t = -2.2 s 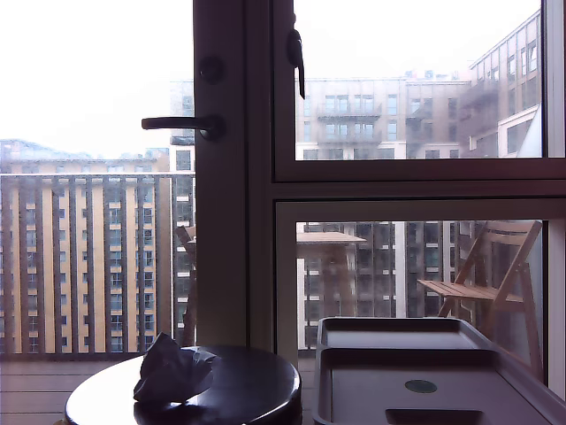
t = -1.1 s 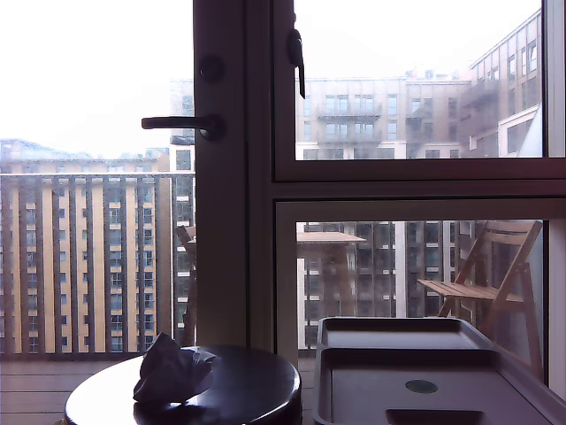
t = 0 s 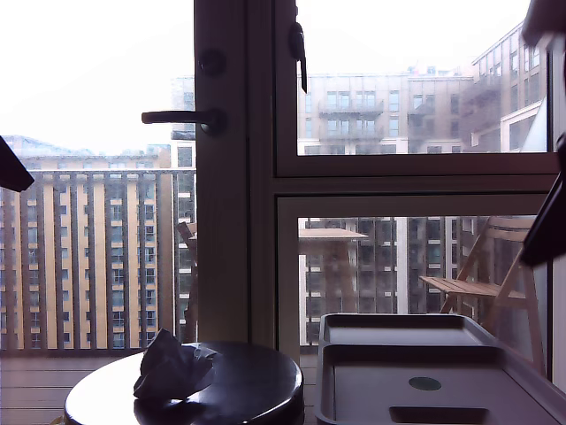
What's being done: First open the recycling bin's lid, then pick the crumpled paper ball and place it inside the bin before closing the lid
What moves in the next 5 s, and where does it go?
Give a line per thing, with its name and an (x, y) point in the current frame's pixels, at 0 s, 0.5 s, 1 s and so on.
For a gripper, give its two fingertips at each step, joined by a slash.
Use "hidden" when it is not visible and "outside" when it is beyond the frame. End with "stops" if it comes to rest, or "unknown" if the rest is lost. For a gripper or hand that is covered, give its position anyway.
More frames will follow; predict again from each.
grey recycling bin lid: (433, 391) (433, 391) (433, 391) (433, 391) (433, 391) (433, 371) (432, 320) (430, 282) (428, 272) stops
left gripper: (33, 182)/(21, 190) (44, 180)/(32, 189) (45, 180)/(33, 189) (45, 180)/(33, 189) (45, 180)/(33, 189) (47, 177)/(35, 187) (53, 169)/(41, 179) (86, 212)/(77, 219) (137, 268)/(112, 268) (166, 305)/(130, 302) (180, 342)/(144, 340)
right gripper: (520, 259)/(528, 267) (499, 348)/(509, 354) (469, 401)/(480, 406) (449, 423)/(460, 423) (445, 423)/(456, 423) (441, 394)/(452, 395) (431, 316)/(441, 320) (427, 257)/(436, 263) (425, 241)/(434, 246) stops

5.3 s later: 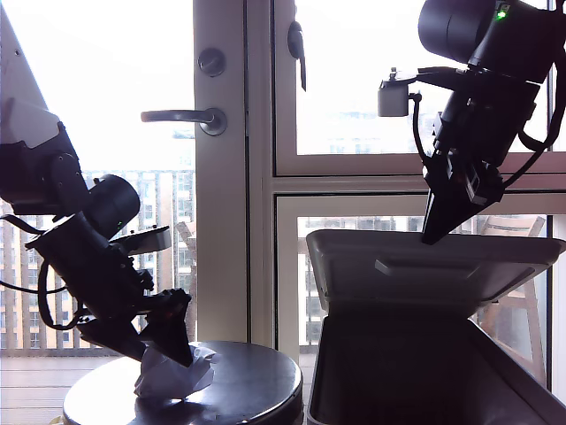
crumpled paper ball: (174, 367) (175, 370) (225, 352) (270, 344) (285, 362) (365, 358) (368, 352) hidden hidden hidden hidden
left gripper: (188, 365)/(153, 362) (179, 366)/(157, 365) (208, 339)/(198, 356) (252, 335)/(241, 354) (265, 355)/(255, 377) (352, 351)/(339, 361) (358, 342)/(349, 349) (366, 342)/(345, 343) (378, 344)/(341, 338) (297, 313)/(271, 311) (217, 283)/(202, 284)
right gripper: (422, 240)/(431, 244) (422, 240)/(431, 244) (422, 240)/(431, 244) (422, 239)/(431, 243) (420, 237)/(428, 241) (419, 236)/(428, 241) (417, 234)/(426, 239) (416, 233)/(425, 238) (416, 233)/(424, 237) (424, 239)/(433, 244) (433, 245)/(442, 250)

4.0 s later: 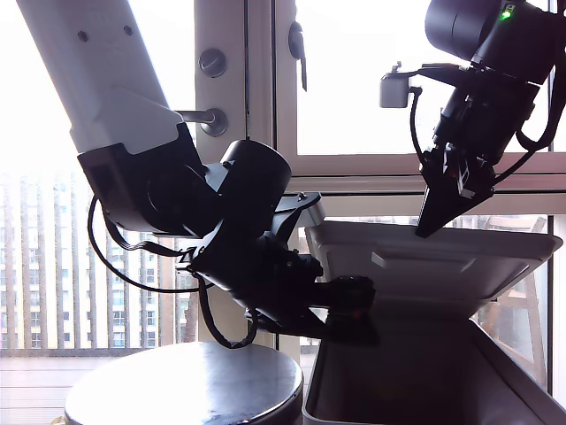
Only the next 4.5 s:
grey recycling bin lid: (424, 267) (429, 271) (434, 275) (435, 295) (432, 339) (428, 383) (425, 393) stops
left gripper: (378, 344)/(341, 338) (297, 313)/(271, 311) (217, 283)/(202, 284) (169, 259)/(161, 262) (169, 243)/(162, 247) (170, 228)/(164, 233) (149, 213)/(143, 218) (105, 228)/(101, 231) (64, 233)/(58, 239) outside
right gripper: (416, 233)/(424, 237) (424, 239)/(433, 244) (433, 245)/(442, 250) (440, 263)/(449, 268) (446, 298)/(455, 303) (452, 333)/(461, 338) (438, 305)/(447, 309) (465, 266)/(473, 270) outside outside

